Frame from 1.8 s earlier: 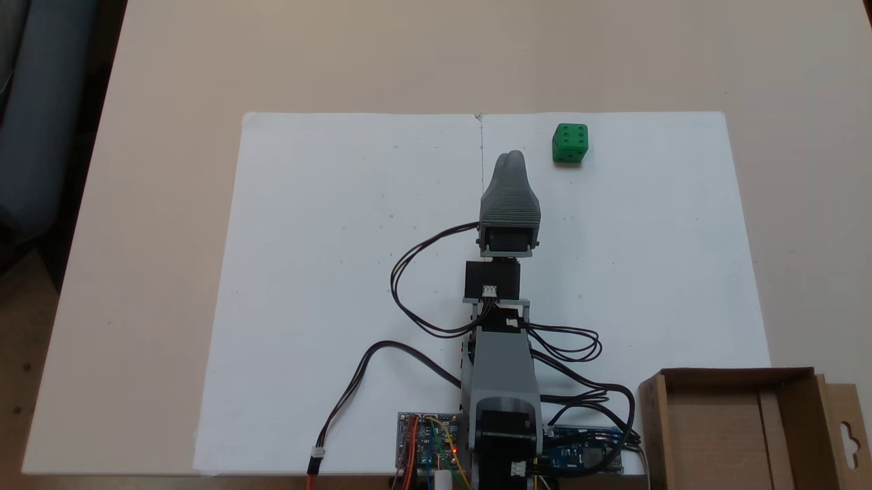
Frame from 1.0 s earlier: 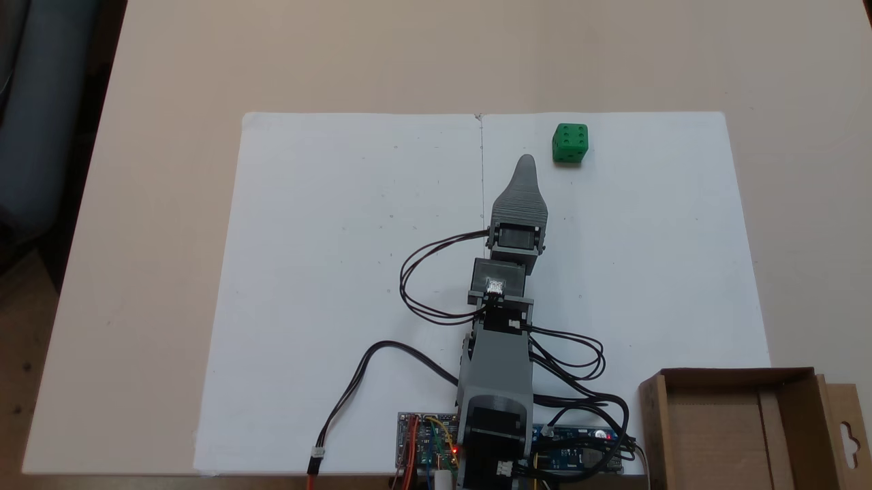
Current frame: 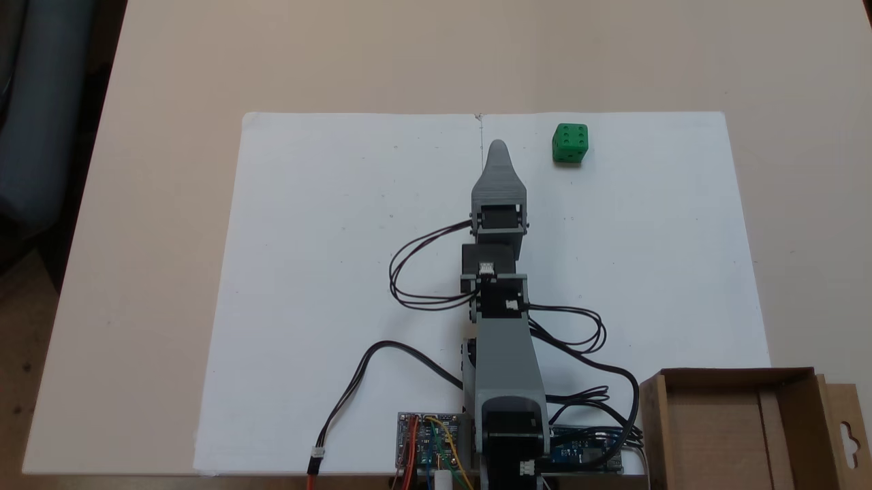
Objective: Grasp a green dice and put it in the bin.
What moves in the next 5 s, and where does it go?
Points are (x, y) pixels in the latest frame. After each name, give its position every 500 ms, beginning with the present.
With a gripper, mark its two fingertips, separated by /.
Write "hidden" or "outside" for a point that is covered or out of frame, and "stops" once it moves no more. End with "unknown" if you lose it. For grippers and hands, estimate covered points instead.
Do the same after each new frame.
gripper: (496, 134)/(491, 152) (498, 60)/(492, 102) (522, 5)/(514, 66) (534, 18)/(525, 82) (557, 14)/(552, 81) outside/(591, 65) (587, 10)/(588, 73) (589, 35)/(589, 92) (580, 36)/(581, 91) (586, 41)/(578, 94) (595, 46)/(591, 97)

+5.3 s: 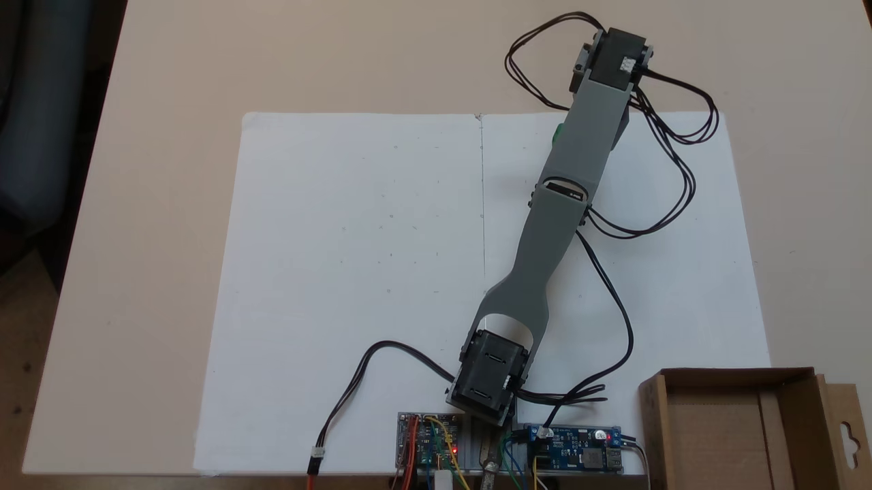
gripper: (597, 53)/(596, 103) (587, 51)/(588, 101) (584, 61)/(584, 110) (574, 82)/(576, 126) (568, 74)/(571, 118) (570, 66)/(572, 111) (573, 69)/(574, 113) (572, 76)/(574, 118) (574, 83)/(574, 124) (576, 95)/(575, 126) (581, 102)/(578, 123)

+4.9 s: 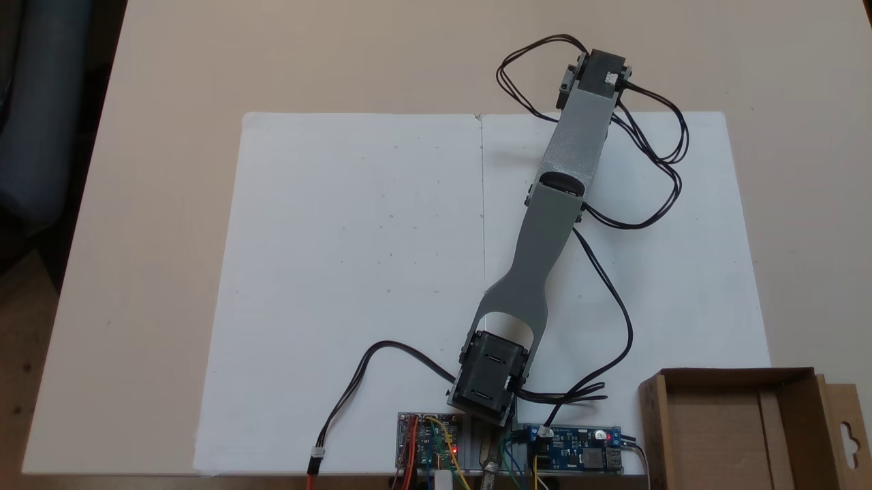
gripper: (581, 102)/(578, 123) (582, 102)/(578, 122) (561, 76)/(557, 100) (537, 39)/(536, 67) (742, 125)/(723, 150) outside/(856, 333) (857, 415)/(822, 422) (856, 399)/(792, 414) (869, 372)/(803, 392) (841, 114)/(783, 158) outside/(566, 41)

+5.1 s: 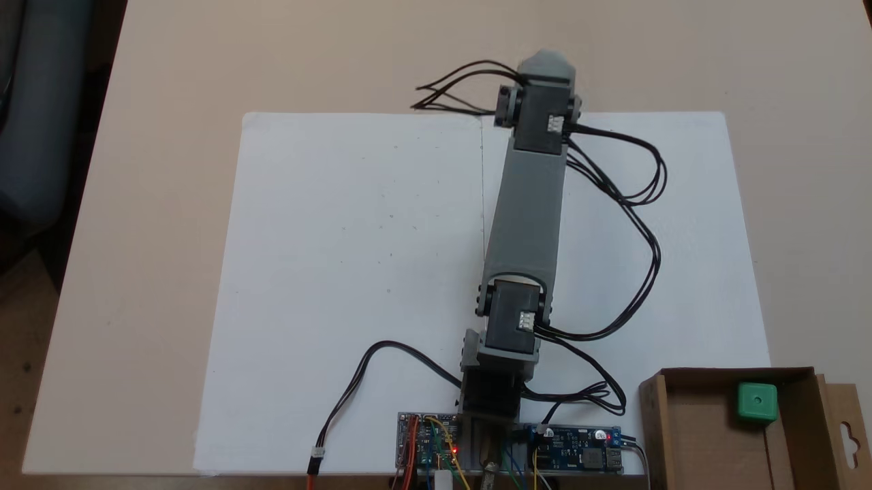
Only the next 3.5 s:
gripper: outside/(543, 54) (512, 50)/(506, 99) (493, 80)/(490, 119) (499, 96)/(494, 126) (501, 149)/(496, 162) (509, 179)/(503, 165) (515, 179)/(510, 165) (515, 179)/(510, 165)

